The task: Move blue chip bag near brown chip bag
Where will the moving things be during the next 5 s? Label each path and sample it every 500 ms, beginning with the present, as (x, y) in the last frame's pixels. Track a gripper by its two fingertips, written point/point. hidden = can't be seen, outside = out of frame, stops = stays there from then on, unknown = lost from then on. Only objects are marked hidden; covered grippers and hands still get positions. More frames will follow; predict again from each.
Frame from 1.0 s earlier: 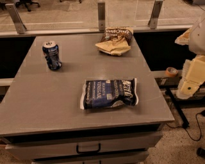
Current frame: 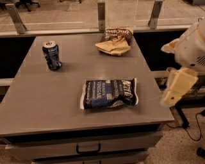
blue chip bag: (110, 94) (110, 94) (110, 94) (109, 93) (107, 91) (108, 87) (108, 84) (110, 83) (113, 80) (121, 66) (129, 53)
robot gripper: (162, 49)/(164, 104) (149, 55)/(148, 108) (136, 61)/(132, 112) (123, 69)/(118, 111) (112, 79)/(109, 101) (112, 78)/(109, 95) (113, 78)/(109, 89) (114, 77)/(111, 88) (119, 74)/(115, 86) (126, 59)/(122, 71) (135, 46)/(130, 57)

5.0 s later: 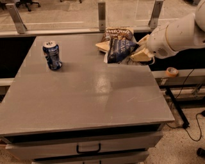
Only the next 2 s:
blue chip bag: (129, 53) (131, 52) (127, 63) (126, 64) (125, 64)
robot gripper: (135, 46)/(130, 57) (137, 43)/(132, 55) (132, 45)/(127, 60) (143, 36)/(130, 63) (153, 27)/(134, 67)

